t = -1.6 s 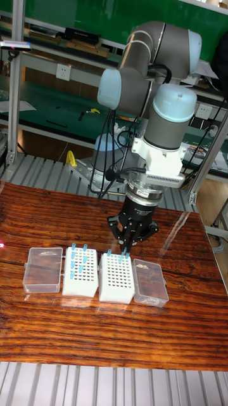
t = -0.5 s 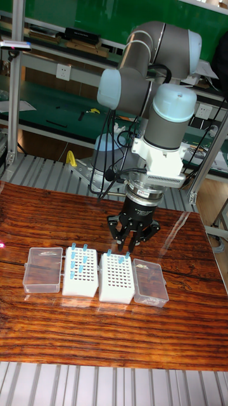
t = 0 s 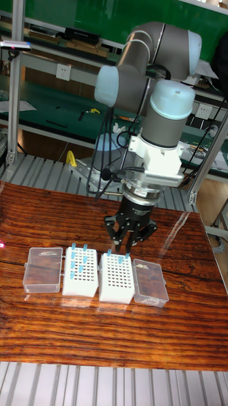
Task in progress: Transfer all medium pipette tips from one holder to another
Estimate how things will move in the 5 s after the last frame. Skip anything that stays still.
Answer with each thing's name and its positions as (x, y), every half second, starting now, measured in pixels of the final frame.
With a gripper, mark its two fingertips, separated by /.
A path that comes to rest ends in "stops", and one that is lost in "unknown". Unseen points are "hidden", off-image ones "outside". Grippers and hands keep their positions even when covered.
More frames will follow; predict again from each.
black two-finger gripper: (117, 251)/(128, 253) (105, 254)/(115, 255) (92, 256)/(103, 257) (79, 259)/(90, 260) (81, 260)/(91, 261) (82, 261)/(92, 262) (84, 261)/(93, 262) (85, 260)/(93, 261) (87, 260)/(93, 261) (86, 259)/(92, 260) (86, 258)/(92, 259)

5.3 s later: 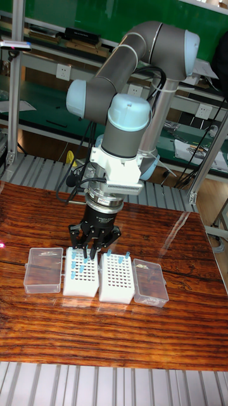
blue pipette tip: (85, 260) (85, 260) (85, 260) (85, 260) (85, 260) (85, 260) (85, 260) (86, 260) (86, 259) (87, 257) (94, 254)
black two-finger gripper: (85, 258)/(92, 259) (85, 257)/(92, 258) (85, 257)/(92, 257) (84, 257)/(92, 257) (83, 258)/(91, 258) (83, 259)/(90, 259) (82, 260)/(90, 261) (83, 260)/(90, 261) (85, 259)/(90, 260) (87, 254)/(92, 255) (94, 251)/(99, 252)

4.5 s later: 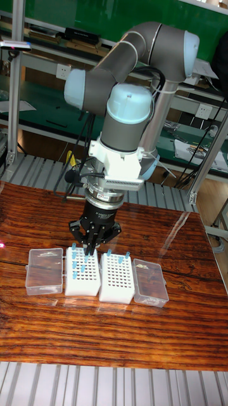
blue pipette tip: (87, 257) (94, 254) (101, 252) (107, 252) (110, 255) (111, 257) (111, 257) (111, 257) (111, 257) (111, 257) (111, 259)
black two-finger gripper: (87, 254)/(92, 255) (94, 251)/(99, 252) (101, 248)/(106, 249) (107, 247)/(112, 248) (111, 250)/(116, 251) (111, 252)/(116, 252) stops

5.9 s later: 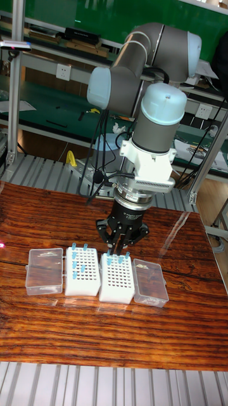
black two-finger gripper: (112, 254)/(118, 255) (97, 261)/(104, 262) (88, 266)/(95, 267) (81, 271)/(89, 272) (80, 272)/(88, 272) (81, 271)/(88, 271) (81, 270)/(88, 270) (82, 270)/(87, 270) (82, 268)/(87, 269) (83, 265)/(88, 265) (84, 261)/(89, 262)

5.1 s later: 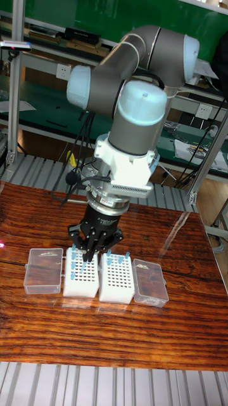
blue pipette tip: (84, 266) (93, 266) (105, 267) (116, 268) (115, 268) (114, 267) (114, 267) (113, 266) stops
black two-finger gripper: (84, 261)/(89, 262) (94, 261)/(99, 262) (105, 261)/(110, 262) (117, 262)/(122, 263) (116, 261)/(121, 263) (115, 261)/(120, 262) (115, 261)/(120, 262) (114, 260)/(119, 261) (114, 260)/(119, 261) (113, 261)/(118, 262) (112, 262)/(118, 263)

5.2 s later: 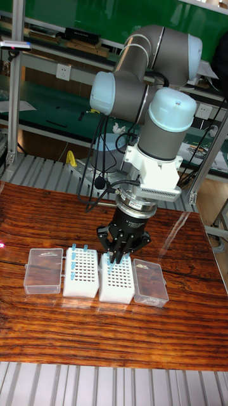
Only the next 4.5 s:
blue pipette tip: (112, 267) (110, 271) stops
black two-finger gripper: (112, 263)/(118, 264) (110, 263)/(117, 264) (100, 258)/(106, 259) (91, 254)/(98, 255) (88, 251)/(95, 252) (84, 248)/(93, 249) (83, 248)/(91, 249) (83, 249)/(90, 250) stops

